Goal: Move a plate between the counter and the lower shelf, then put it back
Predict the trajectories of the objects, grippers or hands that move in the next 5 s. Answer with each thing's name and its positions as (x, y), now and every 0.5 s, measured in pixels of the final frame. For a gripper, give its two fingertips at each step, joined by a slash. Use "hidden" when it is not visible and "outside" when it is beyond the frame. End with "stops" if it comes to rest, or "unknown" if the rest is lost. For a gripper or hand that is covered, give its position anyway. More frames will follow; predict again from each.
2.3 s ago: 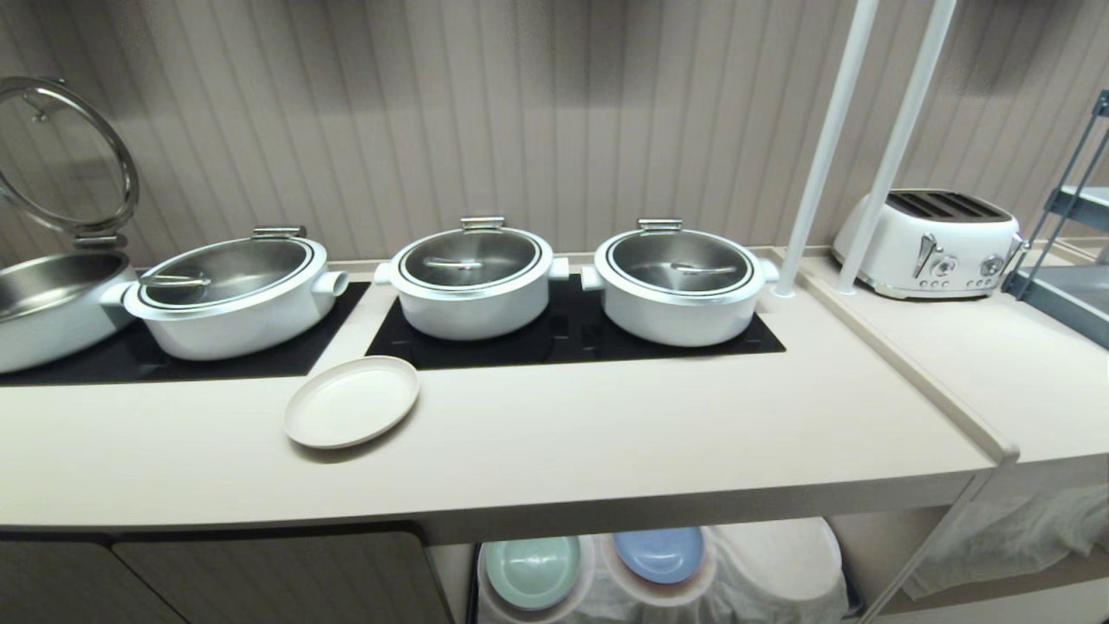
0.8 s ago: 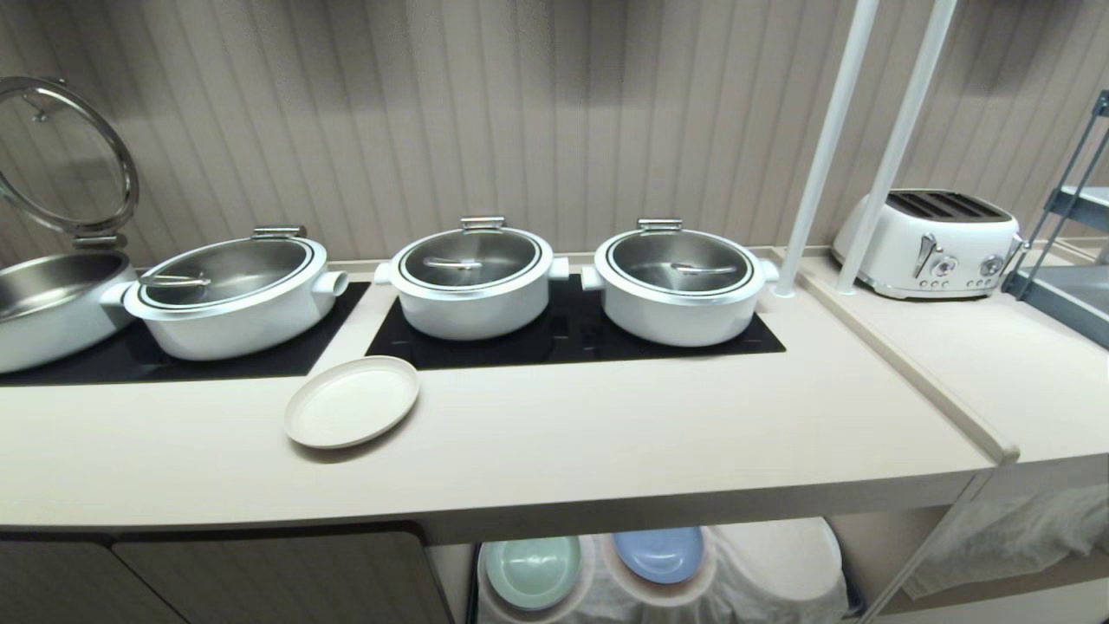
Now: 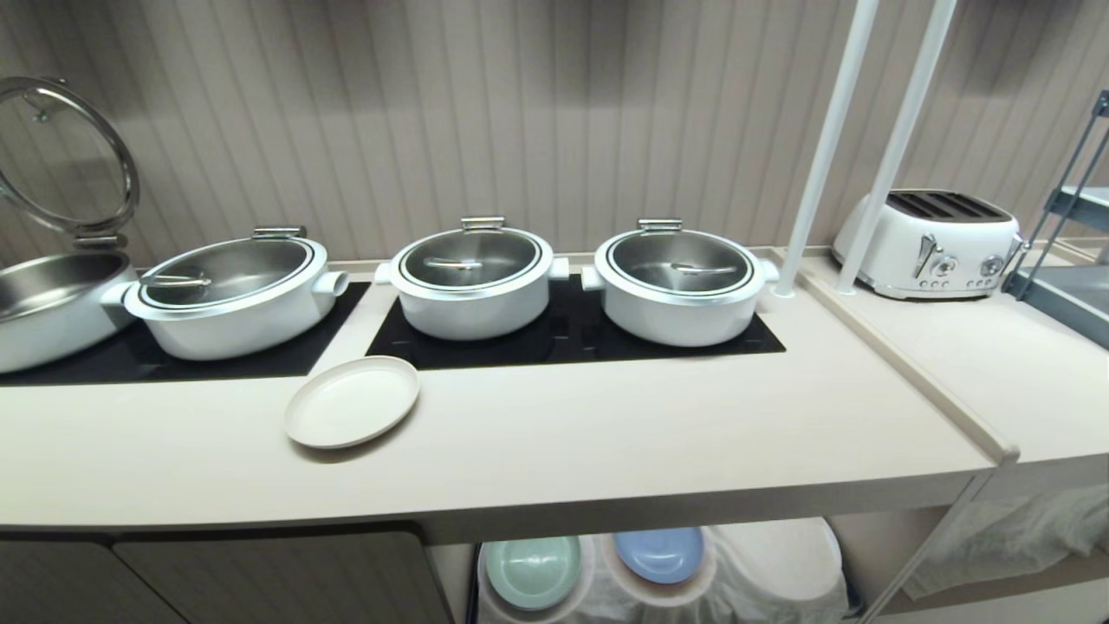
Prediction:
robot's left gripper: outside outside (88, 423)/(92, 422) (218, 419)/(222, 418) (255, 411)/(258, 410) (262, 405)/(264, 404) (264, 400)/(304, 390) (241, 417)/(303, 409) (241, 428)/(310, 419) (254, 426)/(322, 416) (267, 427)/(317, 416)

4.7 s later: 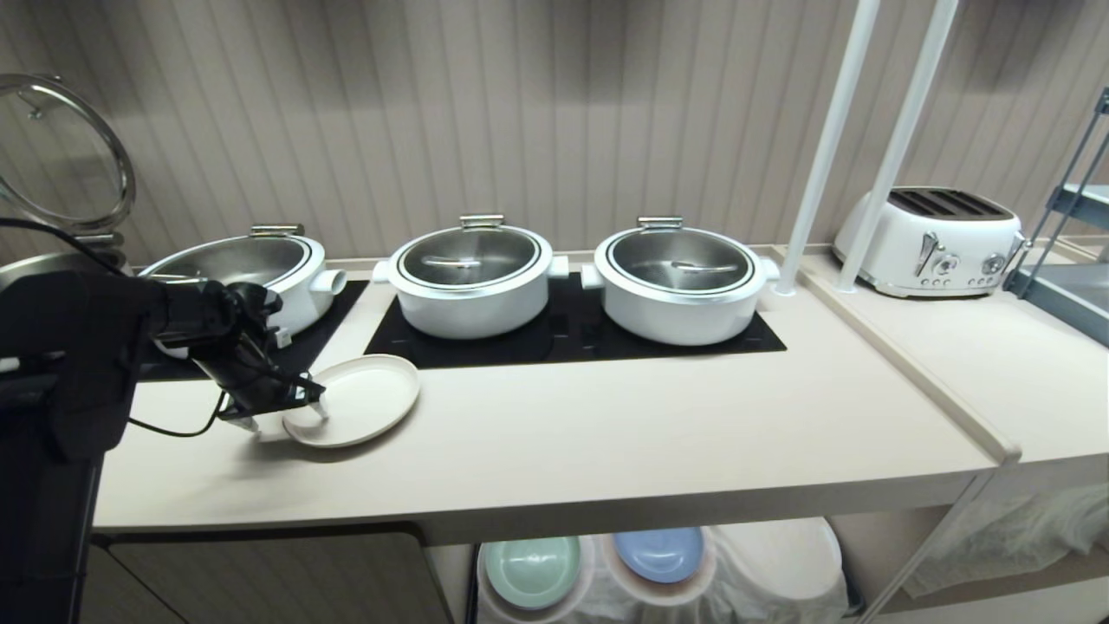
cream plate: (352, 402) (354, 403) (355, 403) (352, 400) (343, 408) (331, 427) (321, 447) (311, 471) (296, 539) (306, 603) (317, 622)
robot's left gripper: (254, 429)/(324, 415) (277, 424)/(309, 417) (285, 416)/(288, 416) (283, 408)/(285, 407) (266, 431)/(269, 429) (244, 443)/(247, 442) (233, 458)/(236, 457) (210, 503)/(214, 500) (182, 572)/(186, 569) outside outside

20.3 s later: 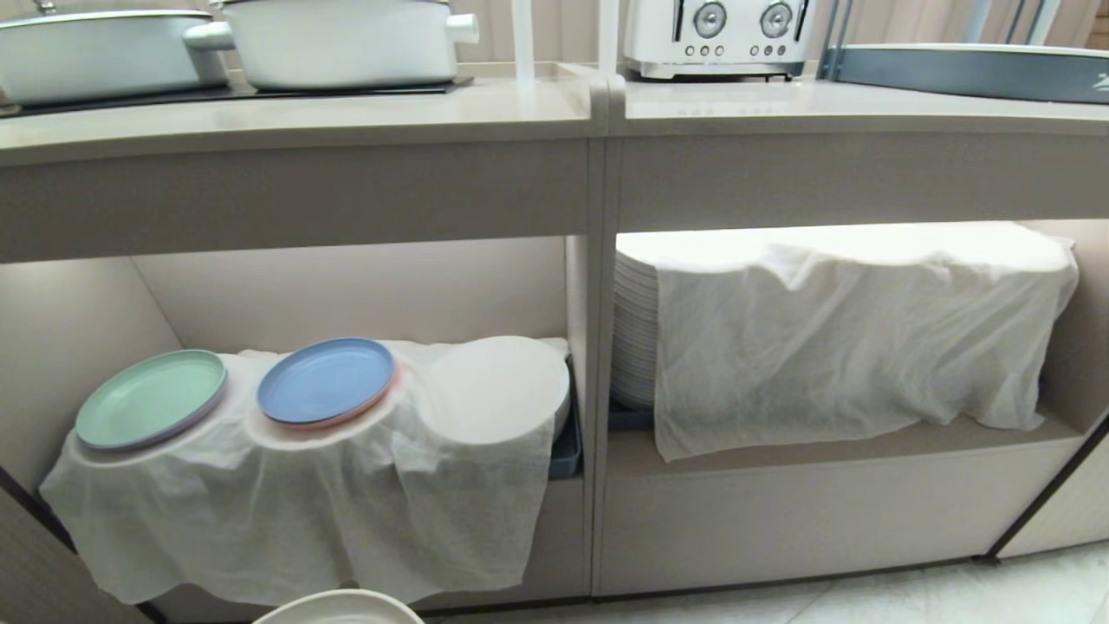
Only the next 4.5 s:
cream plate: (319, 622) (334, 596) (361, 553) (425, 473) (465, 430) (478, 414) (486, 398) (494, 383) stops
robot's left gripper: outside outside (248, 598)/(252, 596) (347, 502)/(349, 500) (399, 473)/(402, 471) (419, 448)/(420, 446) (437, 425)/(439, 423) (440, 417)/(442, 415) stops

